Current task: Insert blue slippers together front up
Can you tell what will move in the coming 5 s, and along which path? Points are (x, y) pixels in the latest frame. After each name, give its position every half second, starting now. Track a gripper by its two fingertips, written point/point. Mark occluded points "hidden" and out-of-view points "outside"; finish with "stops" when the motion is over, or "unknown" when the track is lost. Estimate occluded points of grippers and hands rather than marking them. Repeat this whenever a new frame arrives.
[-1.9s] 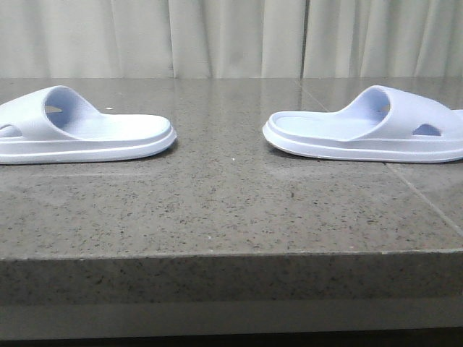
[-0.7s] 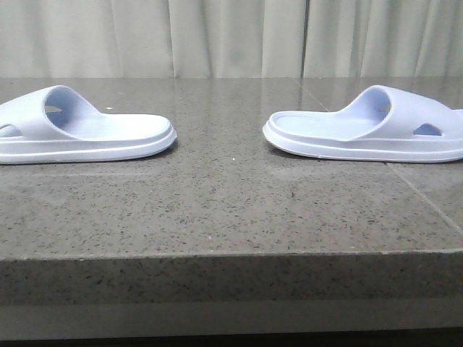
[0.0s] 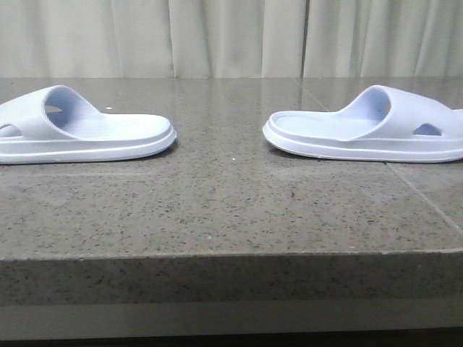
light blue slipper: (78, 132) (78, 132) (78, 132) (78, 132) (78, 132) (78, 132) (79, 131) (83, 131) (93, 131) (87, 110) (88, 108)
left gripper: outside outside outside outside outside outside outside outside (16, 118)/(2, 133) (12, 59)/(0, 75) (11, 54)/(0, 71)

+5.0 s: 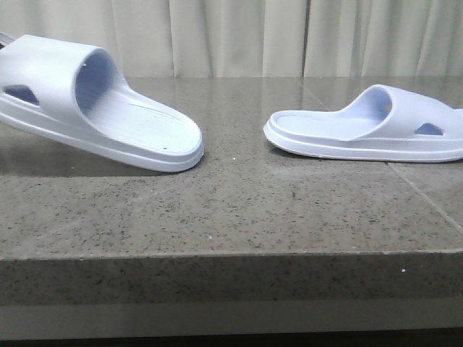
light blue slipper: (88, 108) (88, 108) (88, 108) (91, 107) (121, 109) (193, 133) (195, 138) (187, 139) (189, 138) (196, 137) (204, 137)
light blue slipper: (373, 130) (373, 130) (373, 129) (373, 126) (382, 103) (365, 68) (288, 100) (246, 110) (249, 108) (260, 107) (270, 107)
left gripper: (11, 54)/(0, 71) (11, 54)/(0, 71) (11, 54)/(0, 71) (15, 54)/(3, 70) (48, 61)/(30, 78) (116, 107)/(97, 123) (118, 120)/(99, 137) (109, 123)/(93, 140) (112, 122)/(95, 139) (113, 117)/(89, 135) (110, 110)/(77, 129)
right gripper: outside outside outside (454, 111)/(462, 130) outside outside (344, 77)/(364, 93) (316, 93)/(335, 108) (325, 82)/(343, 100) (355, 67)/(374, 88) (394, 52)/(414, 76)

